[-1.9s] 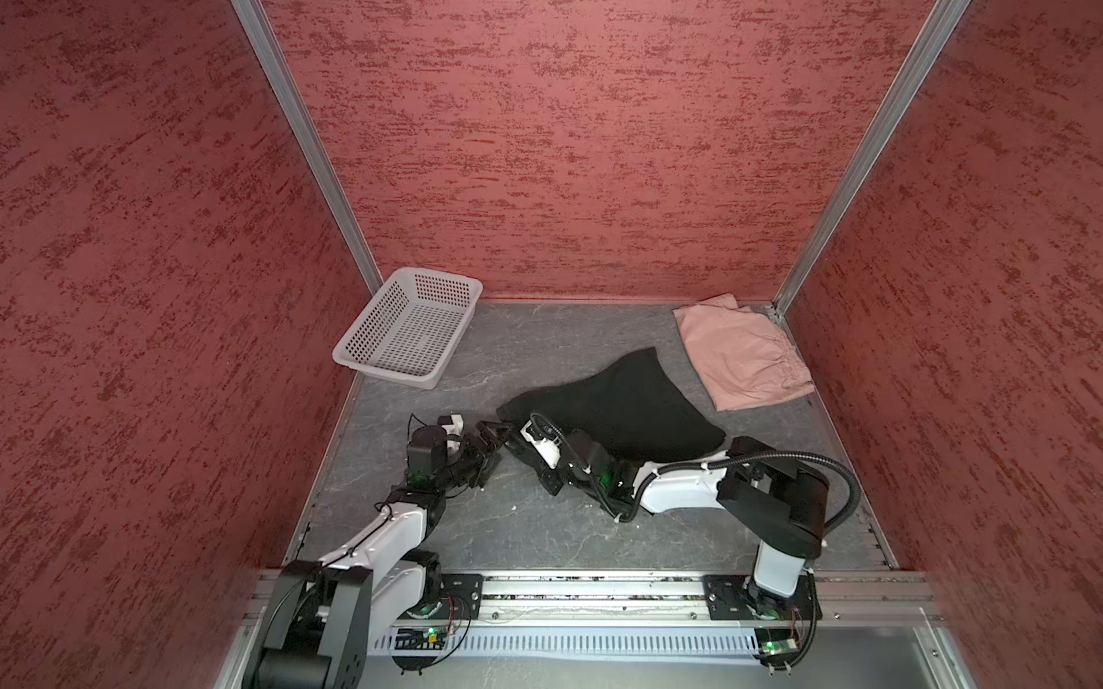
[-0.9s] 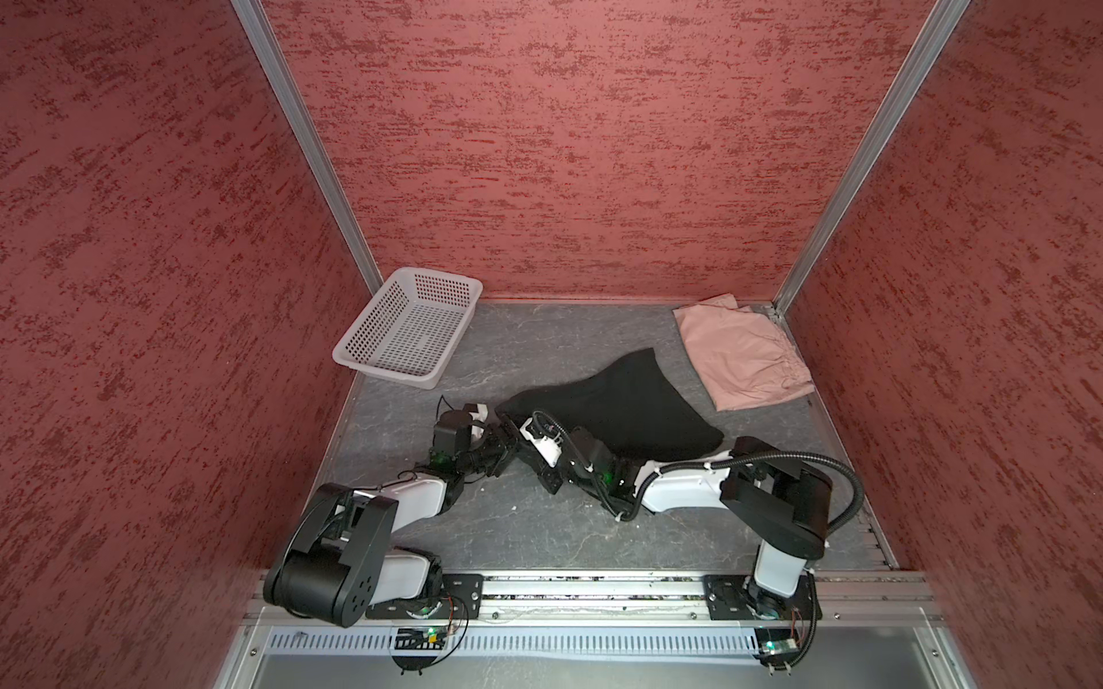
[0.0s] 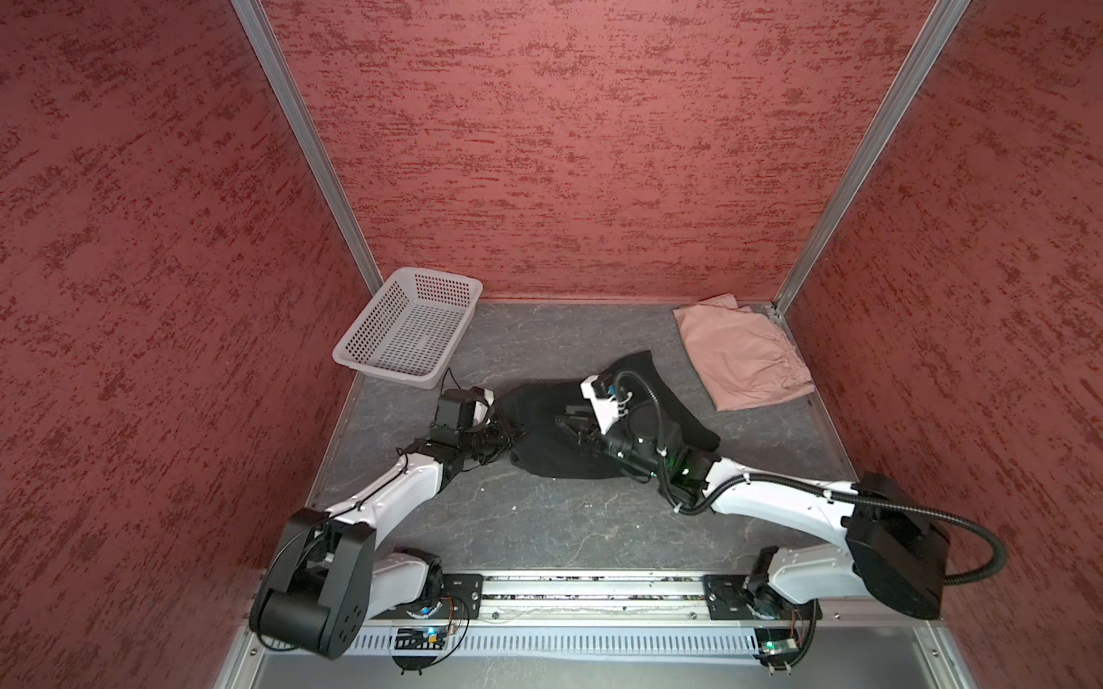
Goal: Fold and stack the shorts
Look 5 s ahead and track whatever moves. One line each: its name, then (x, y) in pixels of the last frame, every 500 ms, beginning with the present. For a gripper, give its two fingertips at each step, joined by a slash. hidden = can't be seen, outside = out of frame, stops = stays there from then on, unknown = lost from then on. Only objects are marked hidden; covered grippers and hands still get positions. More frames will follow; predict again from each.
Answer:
black shorts: (603, 424) (553, 435) (534, 442) (525, 446) (521, 446) (526, 445) (538, 446) (551, 439) stops
robot's left gripper: (524, 433)/(527, 430) (486, 438)/(490, 434) (462, 439)/(466, 435) (452, 443)/(457, 439) (448, 435)/(453, 431) (455, 436)/(460, 432) (497, 431)/(502, 428) (540, 414)/(562, 405) (553, 381)/(595, 369) (482, 448)/(519, 426) (472, 465)/(505, 440)
robot's right gripper: (556, 420)/(567, 410) (560, 449)/(560, 449) (510, 457)/(510, 456) (495, 418)/(495, 417) (502, 419)/(509, 417) (587, 413)/(603, 411) (581, 414)/(594, 413) (580, 414)/(592, 414) (608, 409)/(625, 410) (596, 419)/(616, 417) (563, 441)/(586, 436)

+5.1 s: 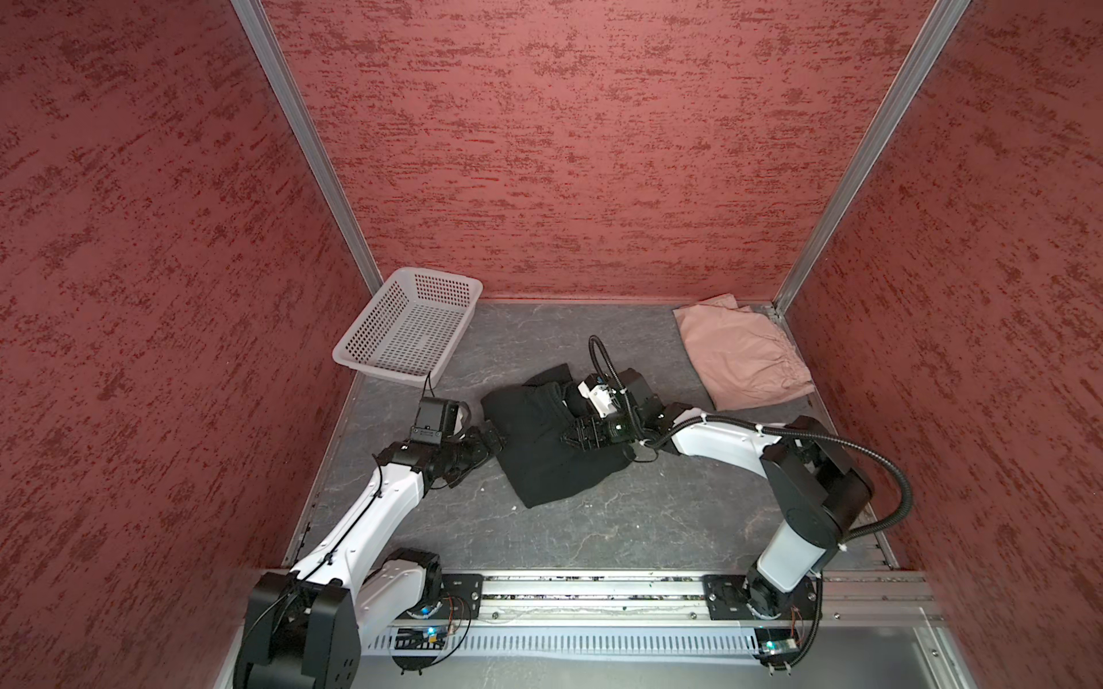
black shorts: (553, 436) (553, 436) (569, 427) (582, 438) stops
robot's left gripper: (474, 465)/(506, 440) (470, 465)/(501, 439) (470, 462)/(501, 437) (478, 462)/(509, 439) (489, 451)/(522, 432) (498, 456)/(531, 436) (503, 465)/(536, 447) (520, 444)/(554, 432) (521, 454)/(555, 442) (524, 445)/(558, 434) (517, 437)/(551, 427)
robot's right gripper: (562, 439)/(584, 434) (569, 435)/(572, 434) (575, 416)/(578, 416) (604, 444)/(612, 446) (609, 421)/(635, 418) (596, 439)/(599, 439) (600, 443)/(607, 444) (597, 406)/(605, 405) (592, 406)/(608, 404) (624, 431)/(651, 432) (611, 475)/(636, 473)

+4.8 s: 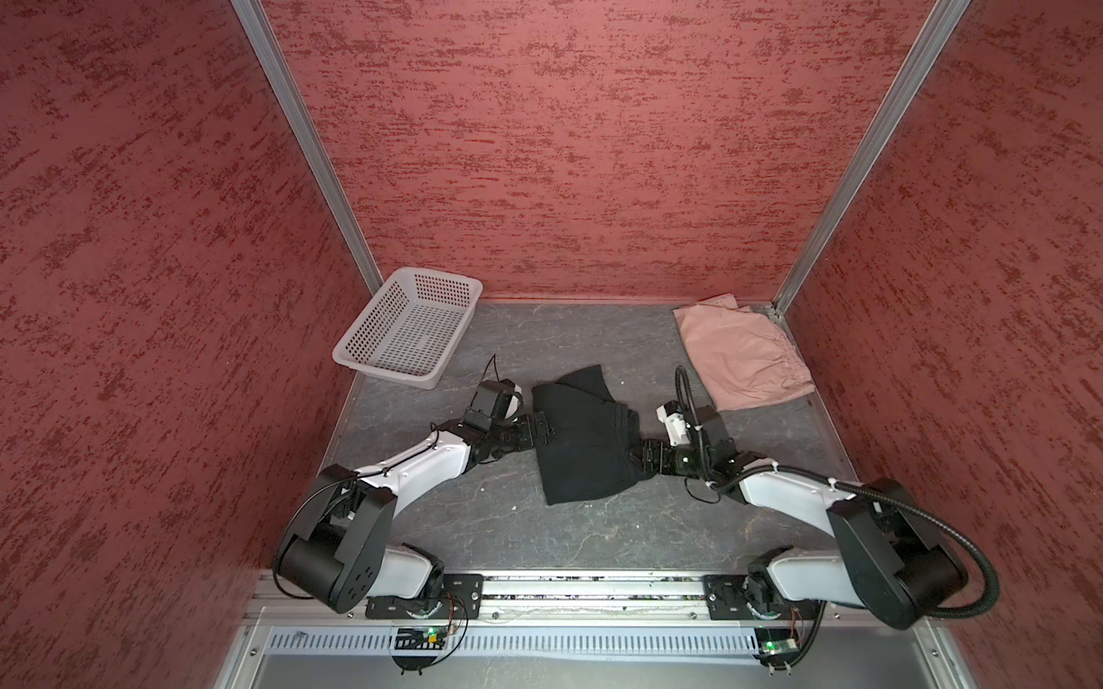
black shorts: (586, 438) (577, 448) (577, 448) (578, 448) (579, 448) (578, 446) (619, 393) (682, 316) (726, 309) (738, 350) (737, 354)
robot's left gripper: (521, 440)/(555, 430) (513, 434)/(547, 424) (560, 422)/(562, 422) (560, 451)/(560, 451) (572, 451)/(572, 451) (570, 453)/(572, 453) (503, 397)/(538, 390) (481, 423)/(518, 413) (476, 436)/(513, 426) stops
robot's right gripper: (626, 455)/(652, 457) (613, 463)/(643, 461) (608, 463)/(637, 467) (601, 457)/(628, 462) (590, 456)/(611, 462) (598, 457)/(600, 458) (615, 386)/(619, 388) (675, 270)/(679, 272) (751, 298)/(755, 301) (740, 360)/(749, 376) (769, 317)/(792, 342)

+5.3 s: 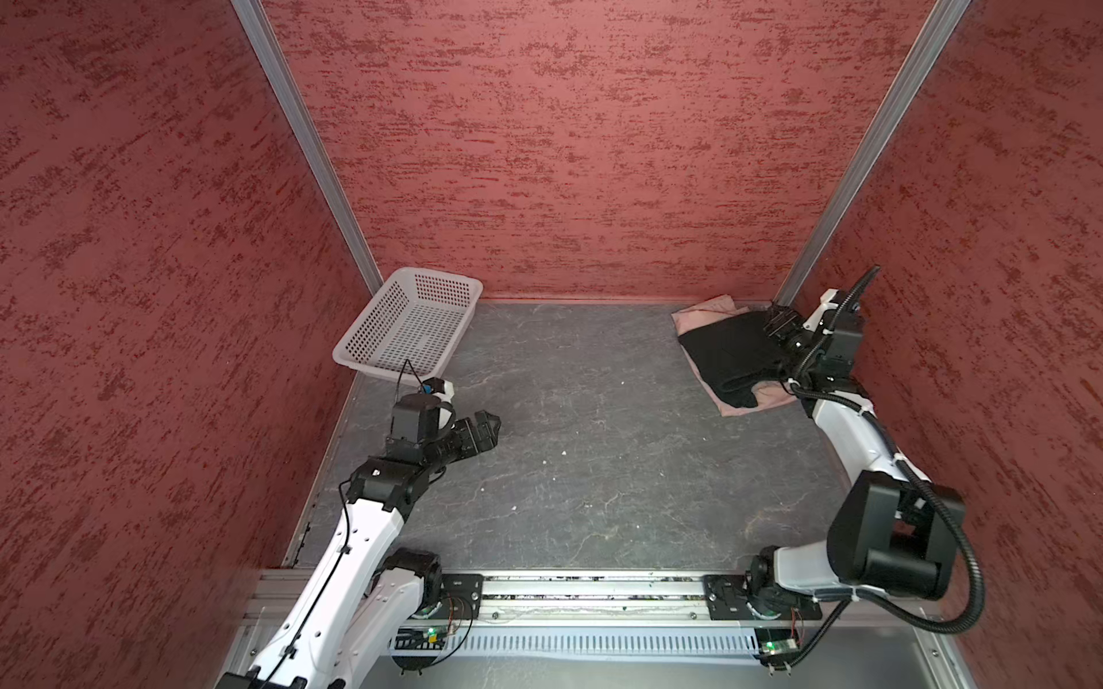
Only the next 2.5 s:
black shorts: (736, 355) (743, 357) (751, 358) stops
robot's left gripper: (460, 433)/(498, 421) (430, 433)/(470, 416) (406, 426)/(449, 407) (416, 408)/(460, 401) (436, 389)/(475, 388) (436, 384)/(475, 383)
robot's right gripper: (771, 307)/(786, 320) (739, 356)/(741, 358) (756, 337)/(765, 352) (749, 373)/(781, 384) (714, 395)/(753, 400) (713, 386)/(753, 390)

